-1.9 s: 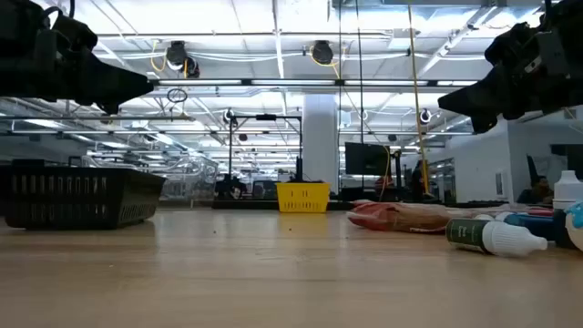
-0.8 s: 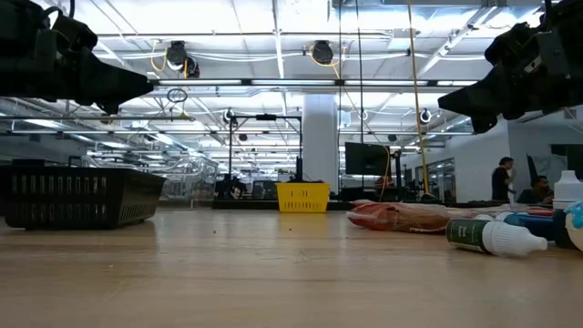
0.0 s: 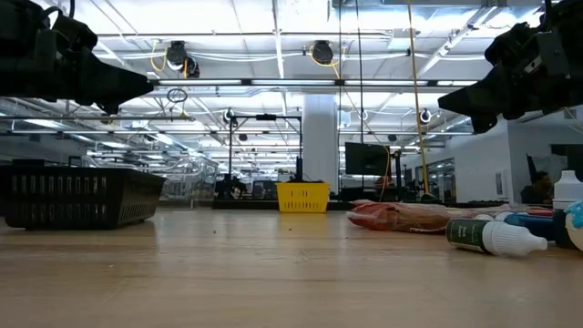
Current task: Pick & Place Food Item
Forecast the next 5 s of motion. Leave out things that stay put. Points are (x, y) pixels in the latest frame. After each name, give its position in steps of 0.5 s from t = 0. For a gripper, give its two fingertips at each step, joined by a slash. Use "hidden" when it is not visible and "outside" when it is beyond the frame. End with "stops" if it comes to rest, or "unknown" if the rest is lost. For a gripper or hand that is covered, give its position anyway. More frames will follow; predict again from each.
red popcorn packet: (483, 213) (483, 213) (483, 213) (483, 213) (483, 213) (483, 213) (483, 213) (483, 213) (490, 213) (497, 213) (486, 212)
robot's right gripper: (445, 124)/(444, 124) (445, 124)/(444, 124) (445, 124)/(444, 124) (444, 122)/(444, 123) (439, 85)/(439, 85) (434, 50)/(431, 60) (405, 108)/(416, 120) (488, 170)/(507, 164) (522, 205)/(544, 198) (503, 214)/(525, 211) (506, 215)/(512, 215)

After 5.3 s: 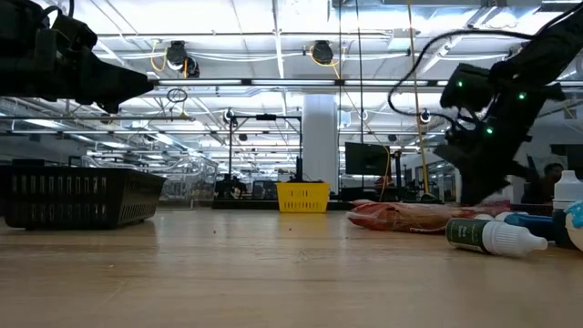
red popcorn packet: (473, 211) (473, 211) (473, 211) (466, 213) (449, 208) (396, 164) (375, 87) (385, 66) (387, 66) (382, 77) (374, 87)
robot's left gripper: (153, 87)/(147, 81) (153, 87)/(147, 81) (153, 87)/(147, 81) (153, 87)/(147, 81) (153, 87)/(147, 81) (153, 87)/(147, 81) (153, 87)/(147, 81) (153, 80)/(147, 73) (149, 42)/(143, 28) (178, 57)/(171, 29) (263, 34)/(263, 5)
robot's right gripper: (457, 203)/(459, 204) (441, 186)/(453, 190) (485, 197)/(507, 198) (476, 212)/(494, 215) (471, 206)/(471, 207) (410, 120)/(410, 120) (407, 42)/(407, 42) (409, 29)/(409, 29) (408, 28)/(408, 28) (395, 51)/(395, 51) (381, 62)/(381, 62)

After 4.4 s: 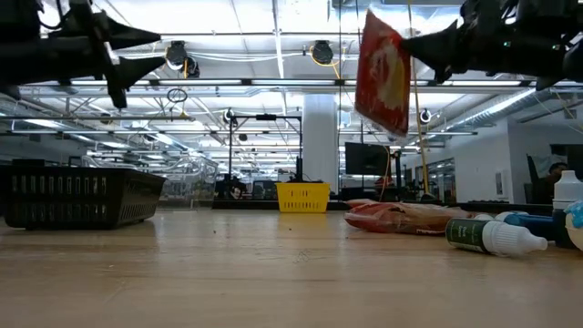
red popcorn packet: (383, 75) (375, 85) (367, 95) (359, 105) (360, 109) (360, 112) (351, 114) (340, 117) (329, 119) (323, 115) (317, 112)
robot's left gripper: (169, 60)/(164, 37) (244, 36)/(242, 5) (327, 48)/(334, 28) (362, 56)/(375, 40) (357, 67)/(367, 58) (358, 58)/(363, 51) (337, 51)/(342, 41) (326, 70)/(336, 52) (318, 100)/(326, 89) (321, 97)/(327, 89) (326, 91)/(327, 91)
robot's right gripper: (399, 43)/(399, 43) (383, 61)/(383, 61) (381, 63)/(381, 63) (381, 63)/(381, 63) (381, 64)/(381, 64) (381, 67)/(381, 67) (379, 75)/(379, 75) (354, 84)/(354, 84) (347, 73)/(347, 73) (348, 82)/(348, 82) (349, 83)/(349, 83)

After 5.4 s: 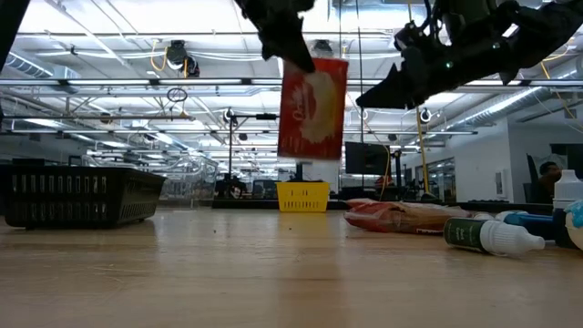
red popcorn packet: (312, 109) (244, 102) (175, 95) (165, 128) (179, 153) (192, 170) (188, 176) (183, 182) (179, 201) (173, 205) (172, 205)
clear plastic bin: (150, 180) (150, 180) (150, 180) (150, 180) (150, 180) (151, 180) (157, 181) (162, 181) (162, 181) (156, 181) (155, 180)
robot's left gripper: (310, 68)/(310, 67) (256, 52)/(256, 52) (176, 65)/(176, 65) (162, 97)/(163, 97) (171, 123)/(171, 123) (185, 141)/(185, 141) (186, 147)/(187, 147) (162, 160)/(170, 159) (144, 159)/(165, 160) (102, 161)/(126, 164) (136, 142)/(157, 138)
robot's right gripper: (358, 100)/(359, 102) (367, 91)/(370, 96) (367, 92)/(370, 97) (367, 92)/(370, 97) (367, 94)/(370, 98) (367, 95)/(371, 99) (367, 95)/(371, 99) (368, 95)/(371, 99) (368, 96)/(371, 100) (368, 96)/(371, 100) (374, 113)/(379, 116)

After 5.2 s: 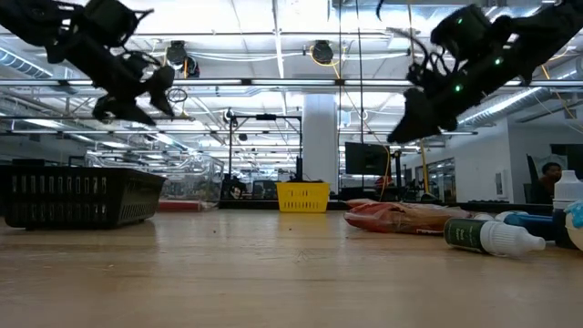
red popcorn packet: (394, 210) (394, 210) (383, 208) (383, 207) (377, 196) (380, 158) (383, 120) (379, 79) (383, 56) (384, 57) (383, 65)
robot's left gripper: (161, 121)/(178, 113) (181, 113)/(196, 102) (189, 135)/(204, 127) (194, 140)/(210, 131) (200, 136)/(215, 126) (219, 117)/(230, 101) (249, 103)/(256, 77) (290, 104)/(295, 76) (337, 93)/(342, 63) (345, 79)/(348, 47) (346, 75)/(348, 42)
robot's right gripper: (389, 140)/(397, 142) (421, 192)/(435, 194) (414, 209)/(426, 210) (428, 218)/(430, 218) (410, 173)/(410, 173) (401, 113)/(401, 113) (395, 75)/(395, 75) (395, 36)/(395, 36) (399, 14)/(399, 14) (399, 16)/(399, 16) (397, 37)/(397, 37)

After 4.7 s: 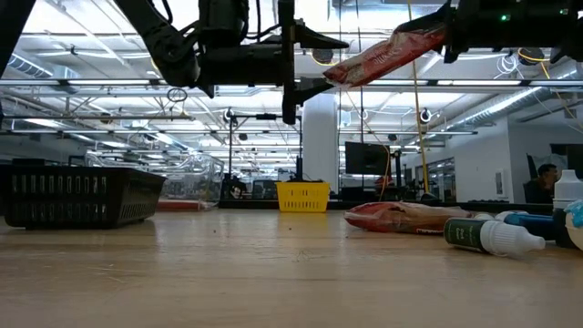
red popcorn packet: (384, 57) (382, 69) (380, 71) (380, 71) (383, 70) (371, 70) (304, 86) (237, 102) (195, 124) (159, 149) (181, 159)
robot's left gripper: (346, 76)/(348, 44) (345, 72)/(347, 40) (343, 71)/(345, 40) (345, 70)/(347, 39) (346, 65)/(346, 57) (337, 59)/(337, 58) (279, 62)/(280, 62) (210, 73)/(210, 73) (173, 103)/(174, 102) (149, 119)/(149, 119) (164, 131)/(165, 131)
robot's right gripper: (397, 28)/(397, 28) (398, 43)/(398, 43) (398, 44)/(398, 44) (398, 44)/(398, 44) (398, 44)/(398, 44) (398, 47)/(398, 48) (397, 56)/(402, 59) (397, 55)/(402, 59) (397, 56)/(402, 59) (397, 63)/(403, 67) (397, 66)/(403, 69)

